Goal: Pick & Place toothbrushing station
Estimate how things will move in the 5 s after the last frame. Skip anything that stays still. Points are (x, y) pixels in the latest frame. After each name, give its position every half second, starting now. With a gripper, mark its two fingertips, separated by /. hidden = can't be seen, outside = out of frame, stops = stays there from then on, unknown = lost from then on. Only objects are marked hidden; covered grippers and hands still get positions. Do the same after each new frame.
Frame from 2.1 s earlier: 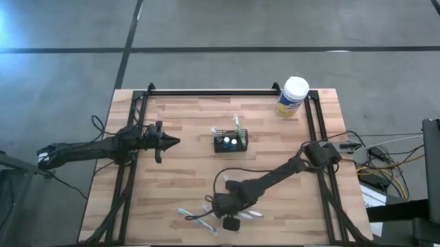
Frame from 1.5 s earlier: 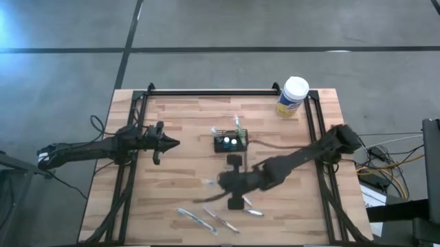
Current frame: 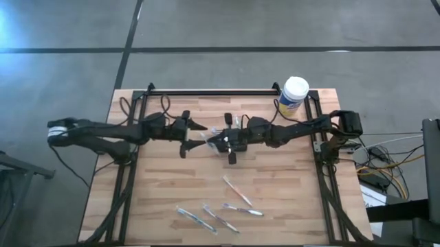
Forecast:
light blue wrapped toothbrush: (210, 144) (212, 144) (210, 138) (209, 138) (208, 137) (208, 137) (209, 137) (205, 136) (207, 133) (214, 130) (219, 131)
robot's left gripper: (208, 128)/(207, 140) (208, 129)/(206, 142) (206, 126)/(204, 139) (205, 124)/(203, 137) (204, 127)/(204, 133) (204, 131)/(203, 134) (207, 133)/(207, 134) (203, 133)/(203, 134) (205, 131)/(205, 131) (214, 125)/(214, 126) (221, 126)/(221, 127)
robot's right gripper: (208, 141)/(208, 141) (208, 140)/(208, 140) (207, 135)/(207, 135) (207, 135)/(207, 135) (207, 134)/(207, 134) (207, 134)/(207, 134) (207, 133)/(207, 133) (212, 134)/(212, 133) (235, 137)/(235, 137) (258, 142)/(258, 142) (268, 138)/(268, 138)

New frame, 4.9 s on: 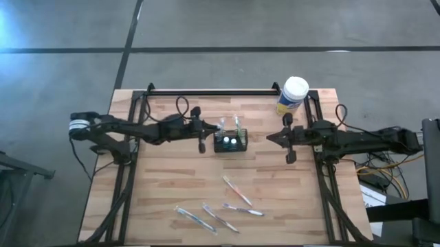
robot's left gripper: (220, 126)/(221, 126) (218, 126)/(218, 127) (218, 127)/(218, 128) (218, 127)/(219, 128) (217, 126)/(219, 135) (206, 119)/(209, 132) (181, 127)/(182, 131) (176, 131)/(176, 131) (175, 134)/(175, 134) stops
robot's right gripper: (266, 138)/(266, 138) (270, 140)/(270, 140) (270, 140)/(270, 140) (269, 140)/(269, 140) (269, 140)/(269, 140) (269, 140)/(269, 140) (269, 140)/(269, 140) (269, 140)/(269, 140) (269, 141)/(269, 141) (263, 144)/(263, 144) (254, 170)/(254, 170)

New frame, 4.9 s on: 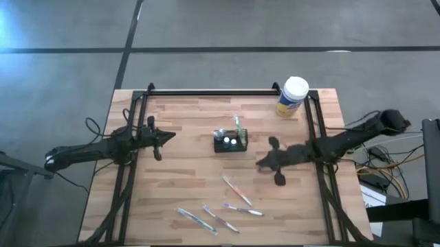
purple and white toothbrush: (243, 210) (243, 210) (243, 210) (243, 210) (243, 210) (242, 209) (233, 198) (237, 169) (237, 157) (232, 149) (221, 148)
robot's left gripper: (176, 135)/(176, 135) (176, 135)/(176, 135) (176, 136)/(176, 137) (176, 136)/(176, 137) (176, 137)/(176, 137) (176, 137)/(176, 137) (176, 137)/(176, 137) (176, 140)/(176, 140) (175, 141)/(175, 142) (180, 136)/(180, 137) (193, 134)/(192, 142)
robot's right gripper: (256, 164)/(256, 164) (247, 191)/(247, 191) (243, 208)/(243, 204) (244, 217)/(243, 209) (244, 216)/(243, 209) (243, 211)/(243, 210) (232, 201)/(232, 200) (238, 170)/(238, 169) (240, 163)/(240, 163) (232, 151)/(232, 151) (222, 150)/(222, 150)

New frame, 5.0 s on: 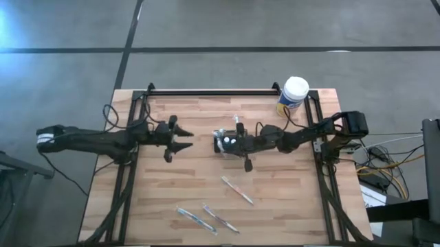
robot's left gripper: (193, 134)/(192, 142) (211, 130)/(209, 143) (224, 135)/(222, 147) (223, 139)/(221, 144) (223, 141)/(222, 142) (218, 142)/(218, 143) (222, 139)/(222, 140) (225, 137)/(225, 139) (229, 141)/(229, 142) (229, 140)/(229, 143) (225, 135)/(226, 143)
robot's right gripper: (222, 150)/(222, 150) (218, 147)/(218, 147) (218, 143)/(218, 143) (218, 141)/(218, 141) (218, 141)/(218, 141) (230, 137)/(230, 130) (248, 135)/(249, 134) stops

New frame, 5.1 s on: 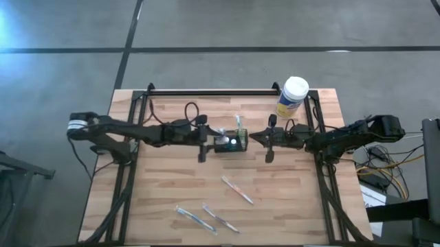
dark purple wrapped toothbrush: (221, 219) (221, 219) (221, 219) (221, 219) (221, 219) (221, 219) (221, 219) (221, 219) (222, 218) (227, 210) (237, 193)
robot's left gripper: (223, 134)/(224, 144) (193, 136)/(193, 143) (177, 138)/(177, 139) (177, 141)/(177, 141) stops
robot's right gripper: (249, 135)/(249, 135) (249, 135)/(249, 135) (249, 135)/(249, 135) (249, 135)/(249, 135) (249, 136)/(249, 136) (243, 151)/(243, 151) (231, 183)/(231, 183) (216, 213)/(218, 205) (218, 221)/(220, 211) (221, 215)/(221, 212) (215, 205)/(215, 205)

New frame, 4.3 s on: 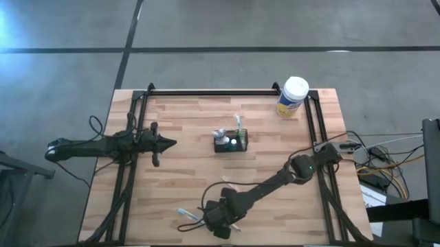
dark purple wrapped toothbrush: (223, 218) (233, 200) (244, 182) (254, 165) (269, 156) (281, 148) (280, 147) (278, 146) (266, 144) (246, 142) (233, 139)
robot's left gripper: (176, 143)/(176, 143) (176, 143)/(176, 143) (176, 143)/(176, 143) (176, 143)/(176, 143) (176, 140)/(176, 141) (176, 145)/(176, 146) (176, 145)/(176, 145) (175, 140)/(175, 140) (189, 130)/(189, 130) (214, 125)/(213, 136) (228, 127)/(226, 140)
robot's right gripper: (220, 218)/(222, 211) (219, 210)/(219, 209) (216, 195)/(216, 195) (252, 167)/(252, 167) (276, 151)/(276, 151) (281, 150)/(281, 150) (280, 153)/(280, 153) (281, 151)/(281, 151) (263, 150)/(263, 149) (244, 144)/(244, 143) (233, 140)/(233, 140)

